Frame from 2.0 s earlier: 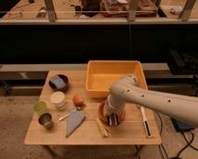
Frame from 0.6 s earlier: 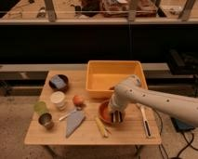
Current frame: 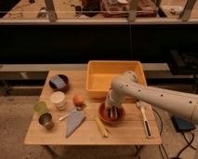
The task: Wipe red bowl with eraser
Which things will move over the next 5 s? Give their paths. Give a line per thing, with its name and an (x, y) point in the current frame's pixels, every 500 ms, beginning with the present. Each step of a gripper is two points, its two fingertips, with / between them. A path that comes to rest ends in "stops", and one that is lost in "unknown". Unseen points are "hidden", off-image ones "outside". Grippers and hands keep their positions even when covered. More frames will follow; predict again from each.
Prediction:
red bowl: (112, 113) (112, 113) (112, 114) (112, 114) (111, 115) (110, 115) (109, 113) (106, 111) stops
black and white eraser: (113, 113) (111, 117) (108, 121) (109, 124) (115, 124) (120, 123) (119, 118) (114, 115) (110, 113) (107, 112) (105, 112)
robot's right gripper: (109, 108)/(108, 108) (104, 108)/(103, 108) (100, 113)/(99, 113) (104, 120)/(103, 120) (111, 121)/(110, 121) (115, 118)/(114, 118) (115, 113)/(114, 113) (110, 110)/(108, 110) (104, 108)/(103, 108) (102, 106)/(101, 107) (99, 108)/(98, 108)

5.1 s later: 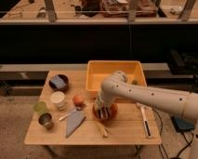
black and white eraser: (104, 113) (102, 117) (104, 118) (108, 116) (112, 114) (112, 112) (109, 110) (106, 111) (105, 115) (107, 119) (112, 119)
robot's right gripper: (99, 108)/(97, 109) (96, 112)/(95, 112) (101, 114)/(100, 114) (107, 113)/(106, 114) (109, 111)/(108, 111) (107, 106)/(106, 107) (103, 105)/(102, 105) (100, 106)/(99, 106) (98, 110)/(97, 110) (100, 114)/(99, 114) (107, 115)/(106, 115)

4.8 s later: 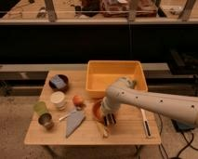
black and white eraser: (110, 119) (115, 119) (114, 114) (112, 111) (104, 110) (102, 112) (102, 115) (107, 117) (111, 118) (114, 115) (113, 111)
robot's right gripper: (104, 115)/(103, 115) (110, 114)/(109, 114) (110, 109)/(109, 110) (107, 106)/(106, 107) (99, 105)/(98, 106) (96, 107)/(95, 107) (96, 111)/(95, 112) (99, 115)/(98, 115) (106, 115)/(105, 115) (110, 111)/(109, 112) (109, 107)/(108, 107)

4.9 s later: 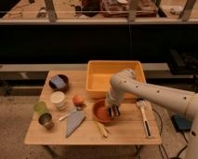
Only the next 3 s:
black and white eraser: (114, 111) (111, 111) (107, 112) (103, 114) (105, 115) (109, 117) (112, 118)
robot's right gripper: (109, 107)/(108, 108) (106, 106)/(105, 107) (100, 107)/(99, 107) (97, 110)/(96, 110) (98, 114)/(97, 114) (102, 115)/(101, 115) (107, 114)/(106, 114)

